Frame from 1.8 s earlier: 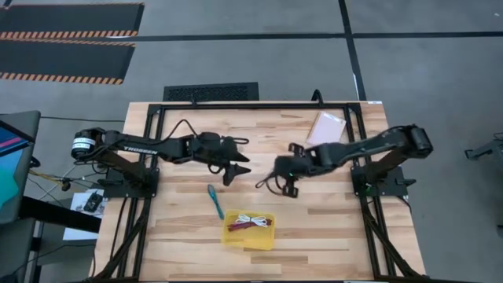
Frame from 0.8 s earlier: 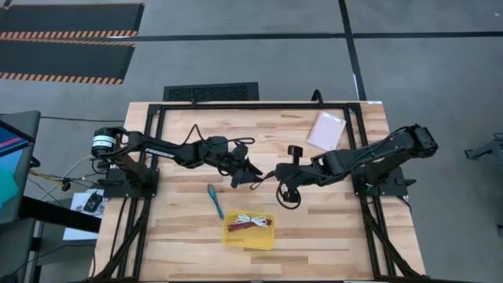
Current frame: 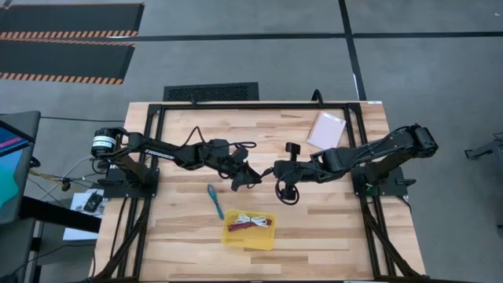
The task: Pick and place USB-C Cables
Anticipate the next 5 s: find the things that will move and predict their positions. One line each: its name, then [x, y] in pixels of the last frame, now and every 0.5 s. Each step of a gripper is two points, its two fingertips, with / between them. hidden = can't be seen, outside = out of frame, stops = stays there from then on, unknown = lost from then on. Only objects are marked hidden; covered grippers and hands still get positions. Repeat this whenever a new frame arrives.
black coiled USB-C cable: [259, 178] [259, 183] [256, 182] [250, 198] [247, 217] [251, 228] hidden hidden hidden hidden [248, 238]
robot's left gripper: [261, 178]/[261, 182] [260, 183]/[260, 184] [257, 185]/[257, 185] [249, 198]/[249, 198] [243, 222]/[243, 222] [250, 231]/[250, 231] [248, 237]/[249, 239] [249, 232]/[250, 240] [249, 225]/[248, 234] [233, 210]/[232, 220] [211, 201]/[214, 211]
robot's right gripper: [273, 170]/[273, 170] [273, 174]/[273, 169] [290, 168]/[292, 156] [333, 161]/[332, 152] [334, 163]/[334, 154] [331, 166]/[331, 157] [331, 172]/[331, 163] [331, 172]/[331, 162] [331, 172]/[331, 162] [328, 174]/[329, 165] [281, 182]/[284, 173]

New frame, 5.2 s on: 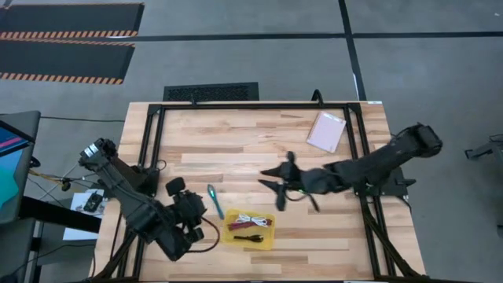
teal coiled USB-C cable: [215, 201] [215, 201] [215, 201] [215, 201] [216, 202] [218, 201] [219, 199] [226, 193] [236, 183] stops
robot's left gripper: [203, 198]/[206, 208] [198, 200]/[203, 210] [199, 199]/[205, 209] [200, 199]/[205, 208] [200, 198]/[206, 208] [200, 197]/[207, 207] [201, 197]/[207, 207] [201, 197]/[207, 207] [201, 195]/[207, 205] [201, 186]/[208, 196] [202, 182]/[209, 192]
robot's right gripper: [258, 181]/[261, 173] [228, 188]/[233, 175] [213, 189]/[218, 176] [210, 188]/[215, 176] [211, 189]/[216, 177] [213, 189]/[218, 178] [216, 187]/[221, 176] [221, 179]/[222, 176] [223, 175]/[223, 175] [225, 163]/[225, 163] [234, 173]/[237, 167]

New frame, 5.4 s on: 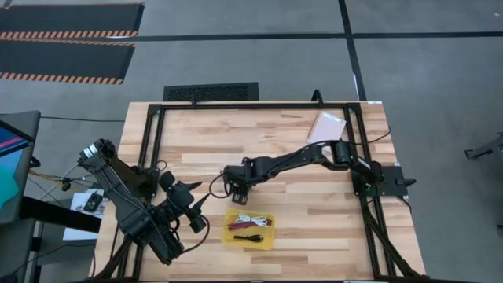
teal coiled USB-C cable: [238, 189] [251, 176] [264, 163] [280, 157] [307, 181] [298, 191] [285, 193] [273, 191] [272, 191] [270, 190] [262, 196]
robot's left gripper: [202, 183]/[209, 192] [203, 182]/[210, 191] [196, 167]/[203, 176] [226, 167]/[231, 179] [276, 172]/[277, 185] [280, 181]/[277, 193] [275, 183]/[272, 195] [275, 183]/[273, 195] [275, 188]/[273, 196] [275, 190]/[275, 190] [266, 196]/[266, 196]
robot's right gripper: [237, 189]/[240, 179] [241, 184]/[241, 183] [248, 162]/[248, 161] [289, 160]/[289, 159] [312, 182]/[312, 181] [304, 196]/[304, 194] [281, 196]/[281, 195] [274, 195]/[274, 194] [271, 196]/[271, 194] [272, 196]/[273, 192] [306, 190]/[305, 182]

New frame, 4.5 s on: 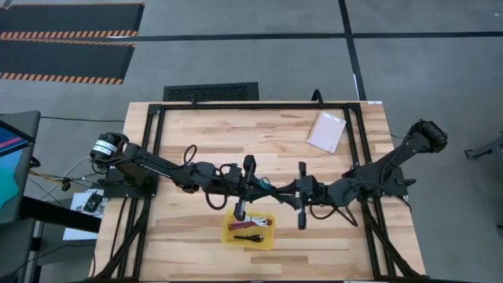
teal coiled USB-C cable: [270, 190] [262, 196] [244, 213] hidden hidden hidden [248, 230] stops
robot's left gripper: [275, 190]/[275, 190] [266, 196]/[266, 196] [249, 213]/[249, 213] [250, 225]/[250, 225] [253, 227]/[253, 227] [250, 231]/[250, 233] [251, 225]/[251, 237] [249, 204]/[247, 219] [209, 172]/[207, 188] [196, 174]/[192, 187] [193, 174]/[189, 185]
robot's right gripper: [272, 196]/[273, 192] [306, 190]/[305, 182] [314, 187]/[314, 179] [314, 187]/[314, 179] [316, 191]/[316, 183] [316, 191]/[316, 183] [316, 191]/[316, 183] [320, 197]/[319, 189] [340, 173]/[338, 165] [348, 152]/[346, 146] [334, 169]/[333, 162]

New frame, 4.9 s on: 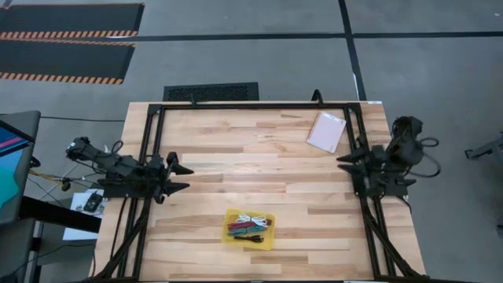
robot's left gripper: [193, 173]/[189, 185] [193, 181]/[187, 193] stops
robot's right gripper: [337, 166]/[336, 159] [328, 179]/[327, 173] [325, 187]/[323, 180] stops

